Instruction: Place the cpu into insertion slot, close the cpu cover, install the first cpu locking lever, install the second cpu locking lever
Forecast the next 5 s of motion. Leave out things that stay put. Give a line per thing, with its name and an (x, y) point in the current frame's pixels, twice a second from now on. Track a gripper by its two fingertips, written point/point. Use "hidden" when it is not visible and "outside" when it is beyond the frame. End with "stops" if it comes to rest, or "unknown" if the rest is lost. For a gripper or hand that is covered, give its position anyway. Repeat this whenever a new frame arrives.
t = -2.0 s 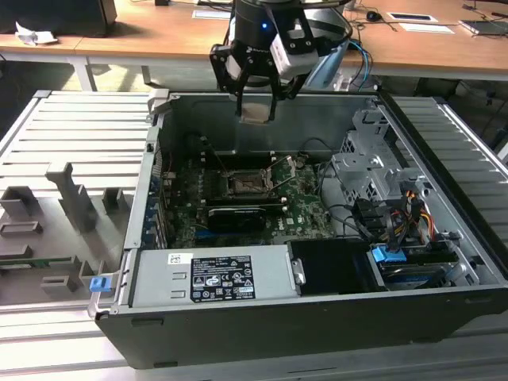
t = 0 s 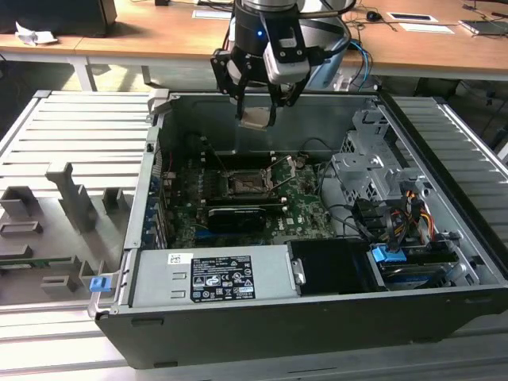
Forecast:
gripper: (269, 126)/(242, 121) (269, 127)/(242, 121) (269, 128)/(242, 122) (269, 128)/(242, 122) (269, 129)/(243, 122) (269, 130)/(243, 122) (269, 131)/(244, 123) (269, 133)/(244, 124) stops

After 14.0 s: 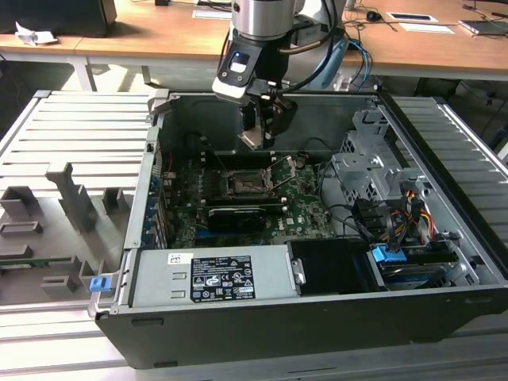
silver CPU chip: (256, 137) (256, 138) (256, 139) (256, 140) (256, 141) (256, 141) (257, 142) (257, 143) (258, 145) stops
gripper: (265, 149)/(250, 135) (265, 150)/(250, 135) (265, 151)/(251, 136) (264, 153)/(252, 137) (264, 154)/(253, 137) (263, 154)/(253, 138) (263, 155)/(253, 138) (263, 156)/(254, 139) (261, 158)/(255, 141) (260, 161)/(256, 143) (259, 162)/(257, 145)

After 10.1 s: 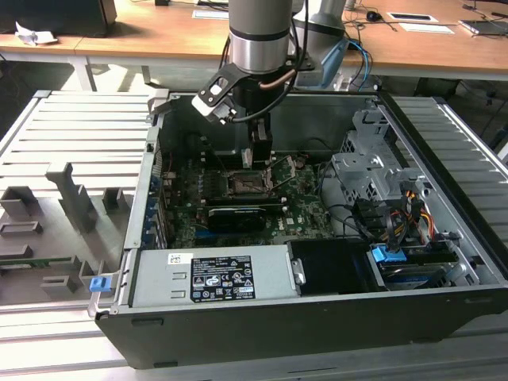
silver CPU chip: (256, 158) (256, 159) (256, 159) (256, 160) (256, 160) (256, 161) (256, 161) (256, 164) (255, 167) (253, 170) (252, 172)
gripper: (258, 172)/(255, 154) (258, 172)/(254, 154) (257, 173)/(254, 155) (257, 174)/(255, 156) (257, 174)/(255, 156) (257, 174)/(255, 156) (257, 175)/(255, 157) (256, 178)/(254, 161) (255, 183)/(252, 165) (253, 185)/(250, 167) (252, 186)/(249, 169)

